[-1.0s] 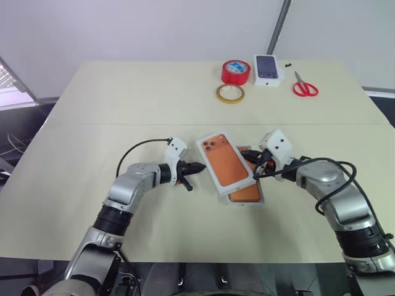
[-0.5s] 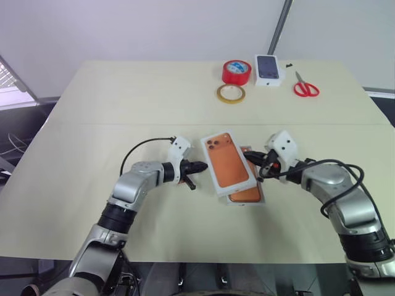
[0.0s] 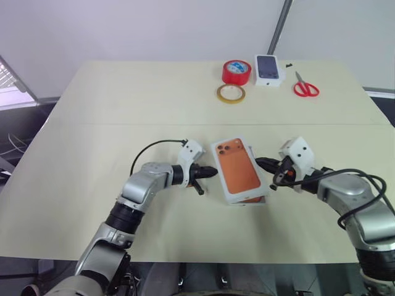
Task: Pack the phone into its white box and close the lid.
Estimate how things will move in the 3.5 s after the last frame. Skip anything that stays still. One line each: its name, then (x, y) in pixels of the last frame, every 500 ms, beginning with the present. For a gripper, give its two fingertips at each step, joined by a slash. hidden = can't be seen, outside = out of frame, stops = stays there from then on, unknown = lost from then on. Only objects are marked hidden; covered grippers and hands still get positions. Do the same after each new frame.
white box lid with orange phone picture: (239, 169) (245, 172) (246, 173) (248, 174) stops
left gripper: (218, 171)/(218, 171) (223, 171)/(223, 173) (225, 171)/(225, 172) (226, 171)/(226, 172) (227, 168)/(227, 169) (234, 161)/(234, 163) (212, 155)/(216, 162) (173, 146)/(185, 161)
right gripper: (255, 159)/(255, 160) (262, 163)/(262, 165) (263, 165)/(263, 167) (264, 167)/(264, 169) (257, 163)/(256, 164) (246, 159)/(245, 160) (252, 154)/(246, 162) (264, 145)/(250, 163)

